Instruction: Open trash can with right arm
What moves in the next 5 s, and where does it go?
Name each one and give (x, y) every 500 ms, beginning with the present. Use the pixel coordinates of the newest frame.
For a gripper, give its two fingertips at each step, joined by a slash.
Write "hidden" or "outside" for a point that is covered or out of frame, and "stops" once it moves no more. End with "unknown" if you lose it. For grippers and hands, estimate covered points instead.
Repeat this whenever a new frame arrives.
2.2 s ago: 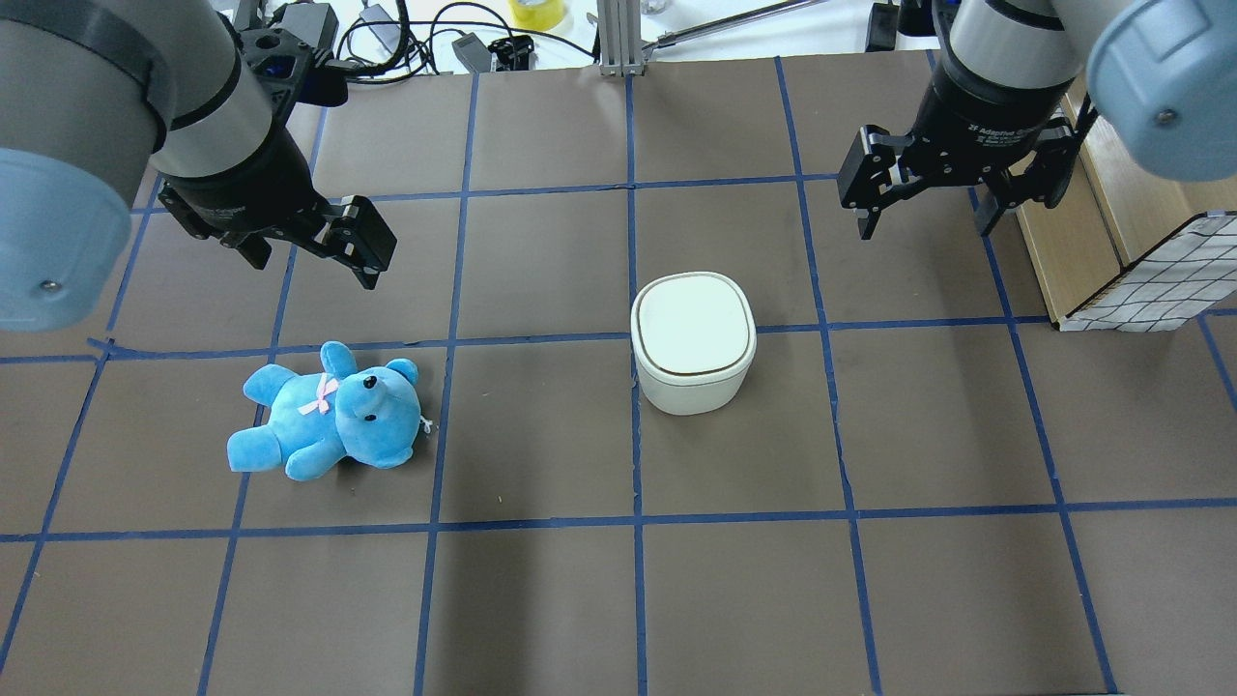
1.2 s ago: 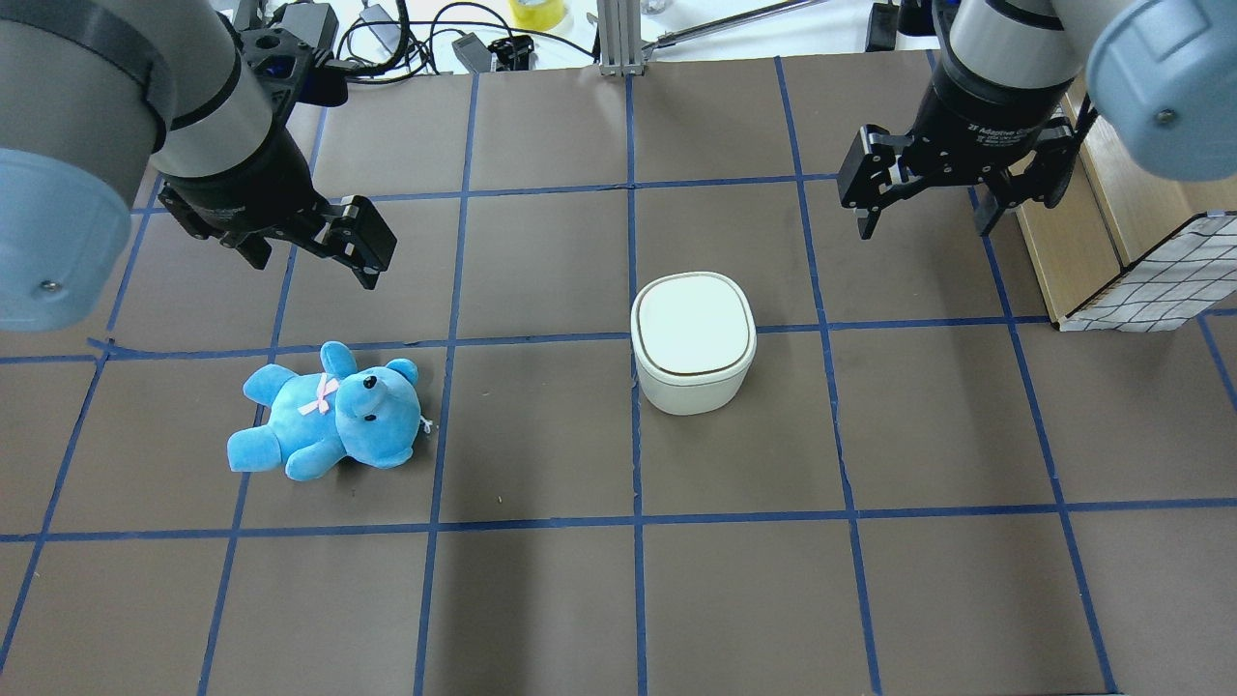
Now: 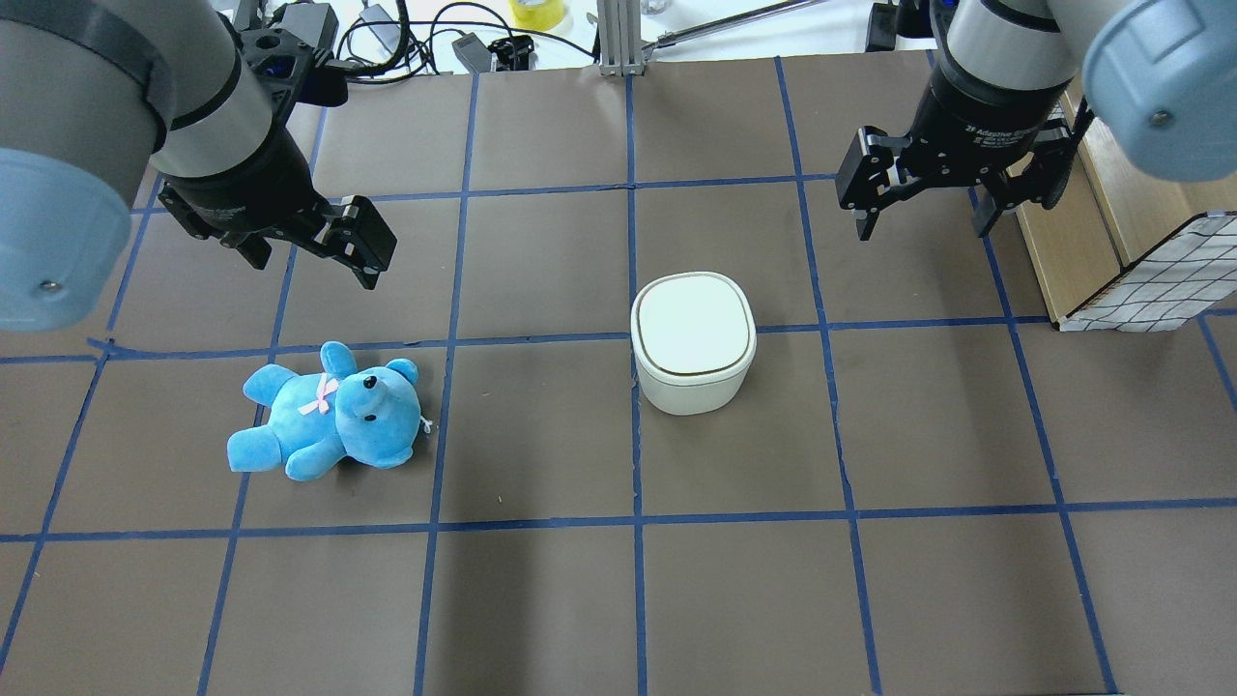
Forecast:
robot's right gripper: (861, 234)/(967, 231) (862, 234)/(968, 231) (861, 232)/(966, 229) (863, 232)/(969, 229) (863, 232)/(968, 229) (851, 235)/(942, 235) (814, 261)/(838, 262) (770, 280)/(770, 280) (745, 300)/(745, 300) (737, 325)/(738, 325) (735, 330)/(735, 330)

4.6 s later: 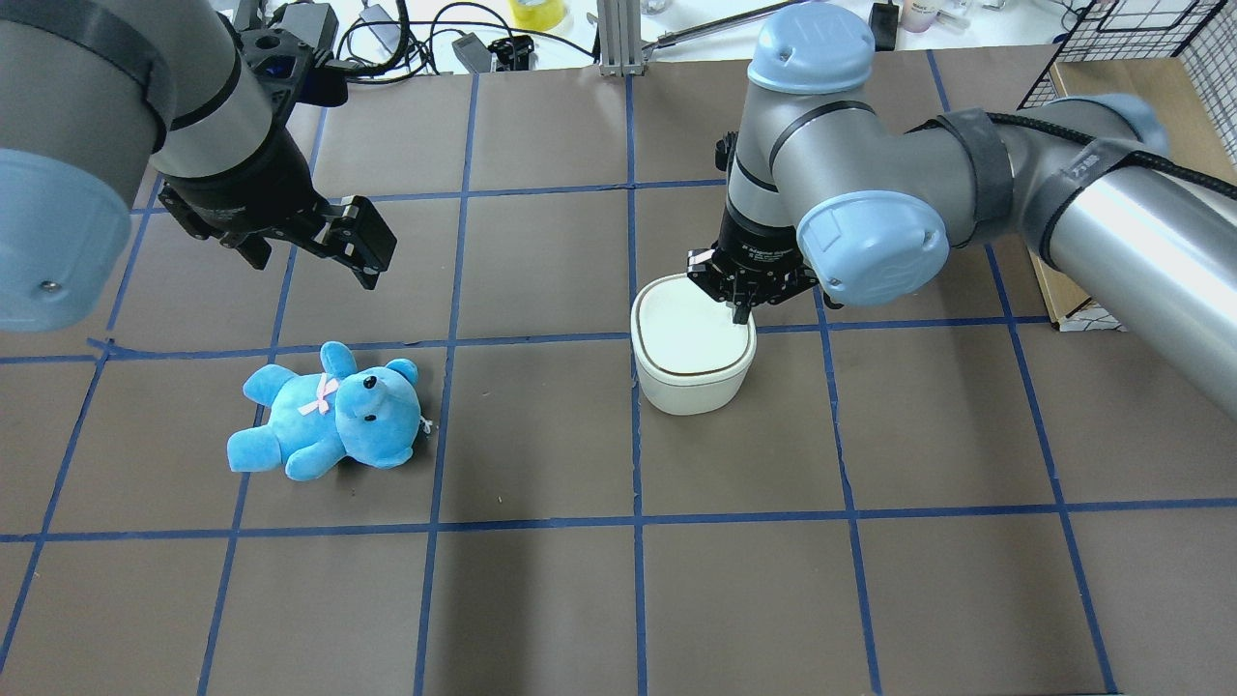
robot's right gripper: (737, 326)/(737, 326) (734, 331)/(734, 331) (727, 332)/(728, 332) (727, 333)/(727, 333) (726, 335)/(727, 335) (729, 320)/(729, 320) (719, 281)/(749, 283) (748, 244)/(799, 245) (804, 206)/(903, 205) (881, 201)/(986, 200) (896, 202)/(1004, 201)

